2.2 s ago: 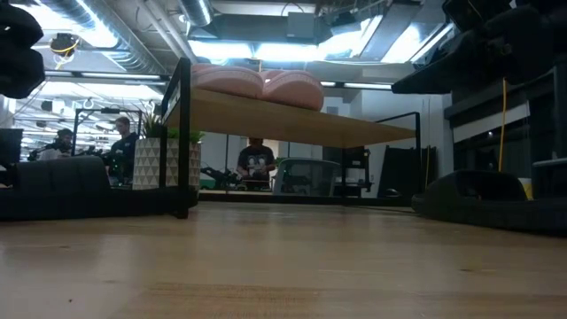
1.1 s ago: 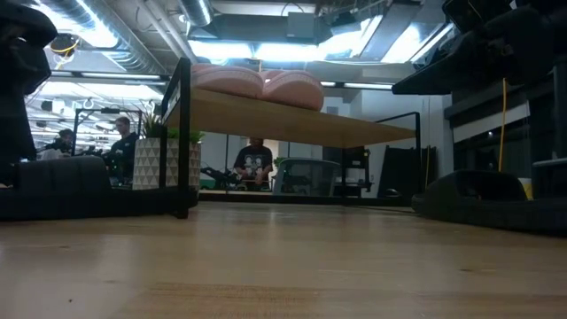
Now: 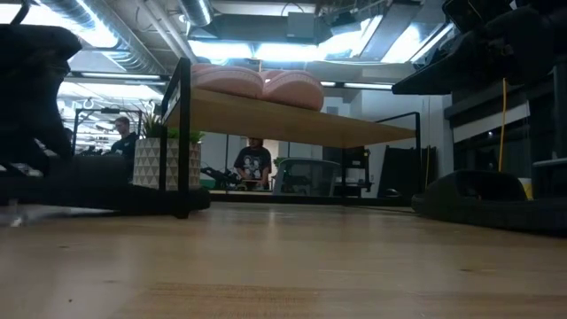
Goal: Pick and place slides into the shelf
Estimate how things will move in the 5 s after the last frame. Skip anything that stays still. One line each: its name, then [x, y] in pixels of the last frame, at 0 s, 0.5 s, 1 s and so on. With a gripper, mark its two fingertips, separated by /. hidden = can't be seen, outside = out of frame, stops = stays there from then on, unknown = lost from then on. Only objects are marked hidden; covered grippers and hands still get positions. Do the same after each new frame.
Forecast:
robot's left gripper: [56, 168]/[73, 157] [70, 160]/[71, 159] [67, 160]/[67, 160] [33, 171]/[33, 171] [40, 168]/[40, 168] [45, 166]/[45, 166] [43, 167]/[43, 167] [38, 176]/[50, 169] [45, 177]/[61, 169] [44, 177]/[60, 170] [49, 176]/[65, 171]

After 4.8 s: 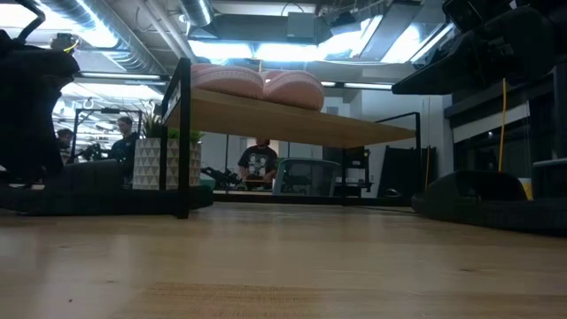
black slide sandal: [102, 193] [112, 193] [116, 192] [121, 192] [126, 192] [133, 192] [127, 187] [101, 161] [72, 113] [82, 79] [166, 37]
robot's left gripper: [45, 176]/[61, 170] [60, 176]/[76, 171] [70, 172]/[86, 166] [77, 180]/[92, 175] [84, 184]/[99, 178] [107, 186]/[118, 178] [112, 178]/[113, 178] [103, 143]/[103, 143] [51, 77]/[51, 77] outside outside
robot's right gripper: [399, 86]/[390, 89] [399, 86]/[389, 89] [399, 86]/[389, 89] [399, 86]/[390, 89] [399, 86]/[390, 89] [399, 86]/[389, 89] [399, 86]/[389, 89] [399, 86]/[390, 89] [399, 86]/[389, 89] [404, 55]/[389, 63] outside/[380, 7]

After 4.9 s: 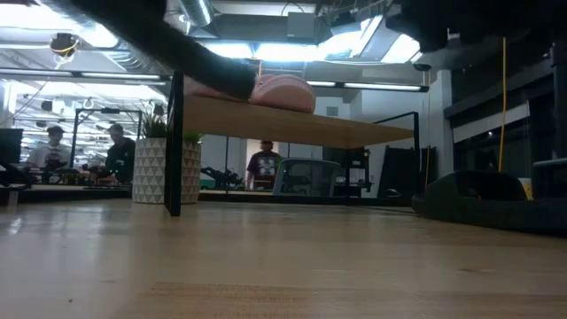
black slide sandal: [155, 35] [208, 43] [256, 52] [293, 58] [295, 59] [300, 61] [309, 61] [333, 52] [358, 41] [360, 54] [347, 72]
robot's left gripper: outside outside [228, 13]/[228, 13] [251, 29]/[251, 29] [249, 29]/[249, 29] [250, 27]/[250, 27] [257, 36]/[256, 29] [252, 12]/[251, 3] [242, 1]/outside [237, 19]/[237, 19] [231, 38]/[231, 37]
robot's right gripper: [398, 8]/[383, 20] outside [381, 15]/[368, 8] [321, 40]/[314, 17] [292, 38]/[286, 13] [289, 26]/[289, 24] [295, 31]/[294, 29] [313, 19]/[313, 17] [339, 10]/[339, 9] [350, 26]/[350, 25] [339, 58]/[340, 57]

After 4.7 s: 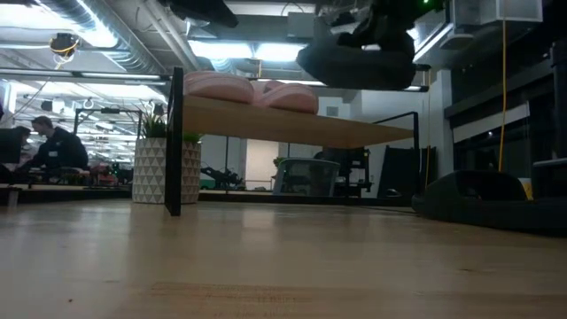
black slide sandal: [356, 65] [342, 78] [327, 90] [325, 94] [326, 95] [330, 98] [331, 102] [331, 105] [330, 105] stops
robot's left gripper: [235, 24]/[235, 24] [229, 43]/[229, 43] stops
robot's right gripper: [345, 43]/[345, 42] [334, 66]/[335, 65] [317, 71]/[317, 70] [316, 74]/[317, 73] [315, 78]/[315, 77] [315, 83]/[315, 82] [313, 87]/[313, 86] [311, 100]/[311, 99] [306, 98]/[306, 97] stops

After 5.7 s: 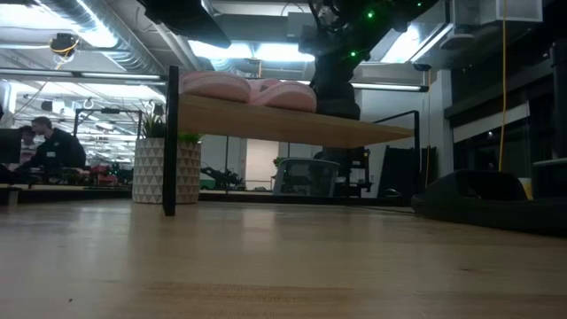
robot's right gripper: [304, 103]/[305, 95] [302, 92]/[303, 82] [304, 94]/[305, 84] [328, 92]/[327, 89] [338, 107]/[338, 107] [349, 118]/[349, 118] [342, 122]/[342, 122] [341, 122]/[341, 122] [350, 111]/[350, 111] [390, 96]/[390, 96] [426, 78]/[426, 78]

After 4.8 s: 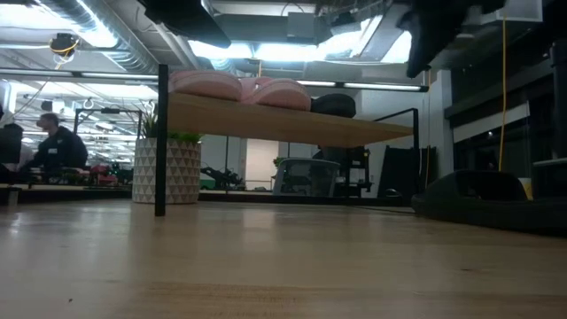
robot's left gripper: [228, 45]/[228, 45] [227, 44]/[227, 44] [233, 53]/[233, 53] outside [229, 24]/[229, 24] [233, 29]/[232, 28] [232, 29]/[232, 29] [232, 31]/[232, 31] stops
robot's right gripper: [408, 76]/[408, 76] [451, 92]/[451, 92] [503, 114]/[503, 114] [524, 102]/[524, 102] [526, 143]/[523, 140] [505, 147]/[495, 139] [496, 165]/[485, 154] [488, 177]/[478, 165] [475, 177]/[468, 166] [472, 176]/[466, 168] [476, 180]/[470, 171]

